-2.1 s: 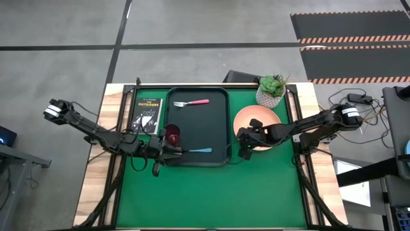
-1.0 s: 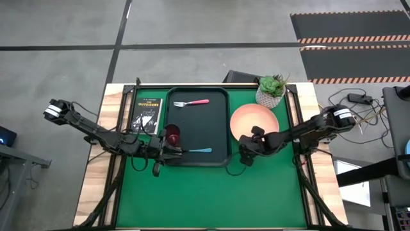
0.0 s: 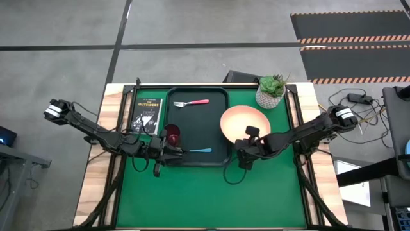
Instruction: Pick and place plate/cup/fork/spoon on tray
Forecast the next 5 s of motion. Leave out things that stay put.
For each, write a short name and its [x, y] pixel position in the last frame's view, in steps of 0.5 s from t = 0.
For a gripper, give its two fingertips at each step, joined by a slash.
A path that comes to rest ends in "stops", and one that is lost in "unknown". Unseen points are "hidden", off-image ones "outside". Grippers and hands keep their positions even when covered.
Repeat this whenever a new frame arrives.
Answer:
peach plate: [245, 126] [233, 123] [215, 124] [207, 124] [204, 123] stops
right gripper: [234, 144]/[236, 141] [226, 144]/[227, 141] [211, 146]/[212, 142] [204, 144]/[205, 141] [201, 143]/[202, 140] [201, 143]/[202, 140] [201, 144]/[204, 138] [205, 143]/[208, 135] [215, 140]/[217, 132] [215, 130]/[216, 123] [207, 125]/[208, 119]

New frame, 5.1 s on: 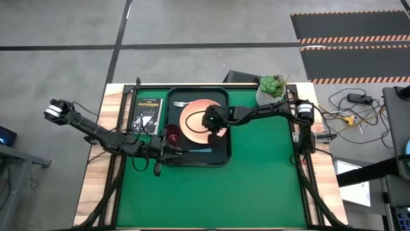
left gripper: [183, 153]/[179, 139] [183, 153]/[179, 139] [183, 153]/[179, 139] [183, 153]/[179, 139] [183, 153]/[179, 139] [183, 153]/[179, 139] [183, 153]/[179, 139] [183, 153]/[179, 139] [182, 153]/[179, 139] [179, 154]/[177, 141] [168, 152]/[169, 143]
right gripper: [205, 124]/[206, 119] [197, 127]/[198, 122] [195, 127]/[197, 122] [208, 123]/[209, 119] [224, 119]/[224, 116] [222, 120]/[223, 117] [220, 120]/[221, 118] [220, 124]/[221, 122] [220, 141]/[220, 138] [227, 148]/[227, 147] [237, 143]/[237, 142]

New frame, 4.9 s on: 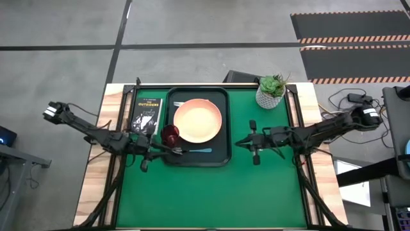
left gripper: [170, 153]/[170, 144] [160, 149]/[161, 142] [160, 150]/[161, 143] [161, 150]/[161, 144] [161, 150]/[162, 144] [162, 151]/[163, 145] [164, 153]/[164, 147] [166, 155]/[166, 149] [167, 157]/[167, 150] stops
right gripper: [234, 144]/[234, 143] [247, 139]/[247, 137] [253, 135]/[253, 134] [259, 132]/[259, 131] [260, 135]/[260, 134] [259, 140]/[259, 139] stops

